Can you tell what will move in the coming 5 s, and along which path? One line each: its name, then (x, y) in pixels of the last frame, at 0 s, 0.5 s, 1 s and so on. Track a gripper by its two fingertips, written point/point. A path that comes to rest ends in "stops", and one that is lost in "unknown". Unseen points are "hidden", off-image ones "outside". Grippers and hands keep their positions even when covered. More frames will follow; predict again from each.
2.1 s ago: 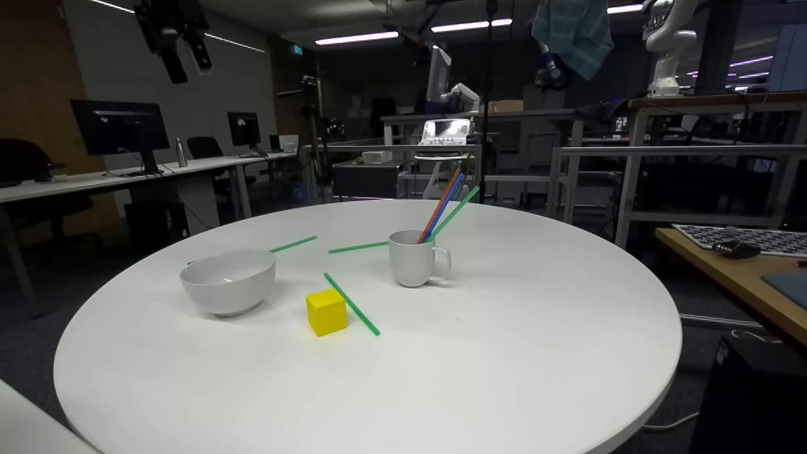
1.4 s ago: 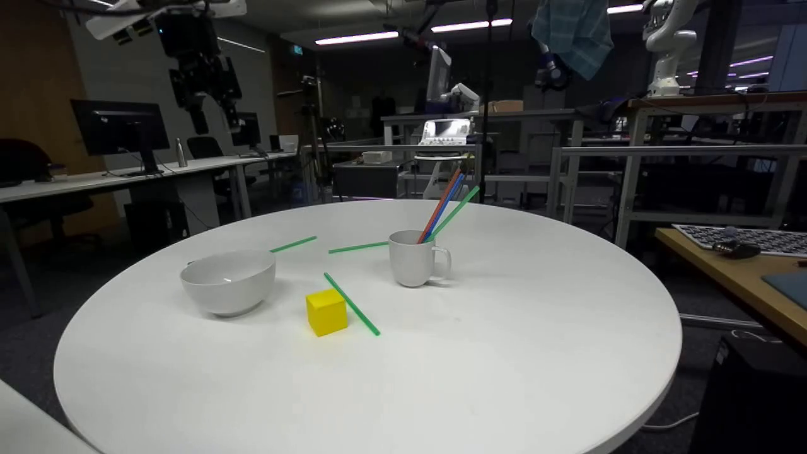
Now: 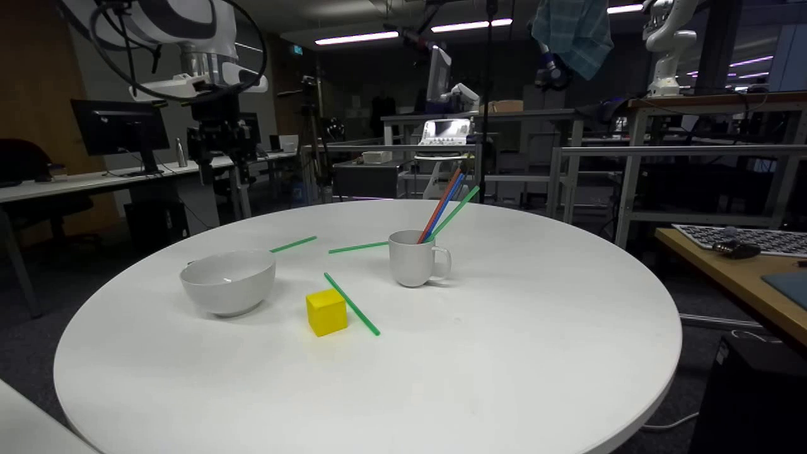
gripper: (244, 187)/(211, 184) (252, 201)/(219, 198) (251, 221)/(221, 217) (244, 233)/(218, 225) (235, 244)/(208, 237) (239, 258)/(211, 252) (238, 259)/(210, 253) (235, 262)/(207, 256) (232, 259)/(204, 253) (223, 267)/(194, 261) (215, 280)/(193, 274)

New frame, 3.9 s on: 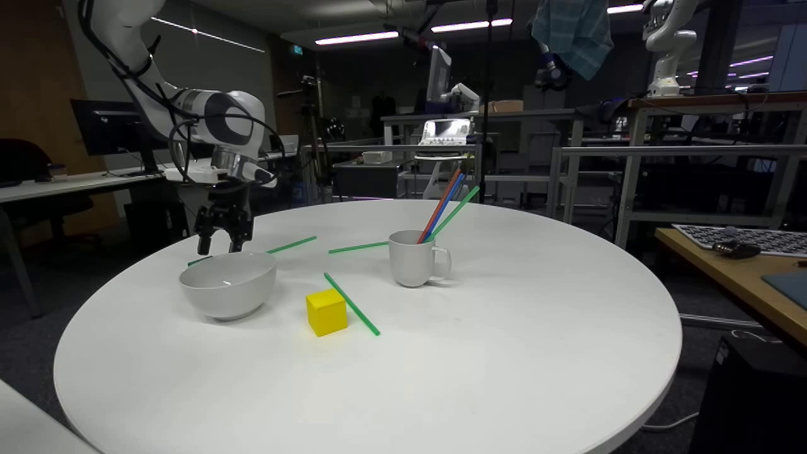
green block: (207, 274) (207, 274) (207, 273) (209, 268) (219, 247) (216, 234) (208, 225) (208, 230) (214, 242) (223, 252) (228, 262)
gripper: (233, 260)/(205, 254) (224, 265)/(195, 259) (217, 279)/(192, 273) (214, 279)/(197, 275) (227, 256)/(210, 252) (226, 239)/(209, 236) (214, 229)/(199, 227) (209, 239)/(194, 237) (215, 254)/(203, 250) (224, 261)/(211, 256) (230, 275)/(216, 270)

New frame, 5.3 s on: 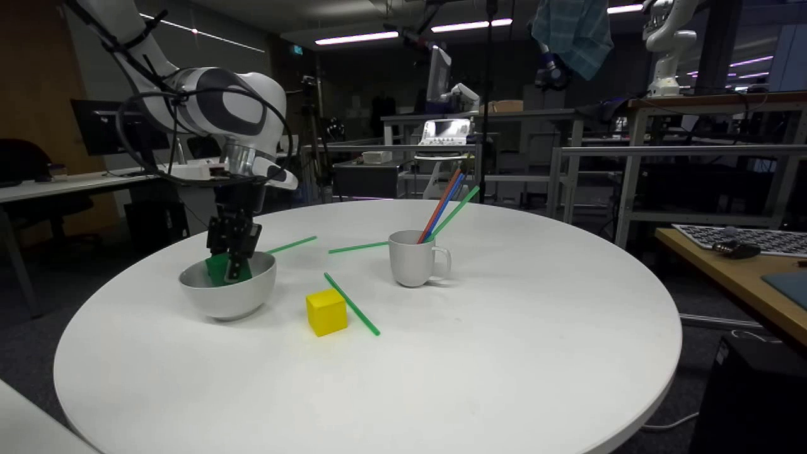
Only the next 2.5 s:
green block: (228, 269) (230, 283) stops
gripper: (231, 281)/(216, 276) (231, 284)/(214, 277) (237, 280)/(213, 271) (246, 253)/(221, 246) (250, 211)/(223, 207) (244, 202)/(217, 199)

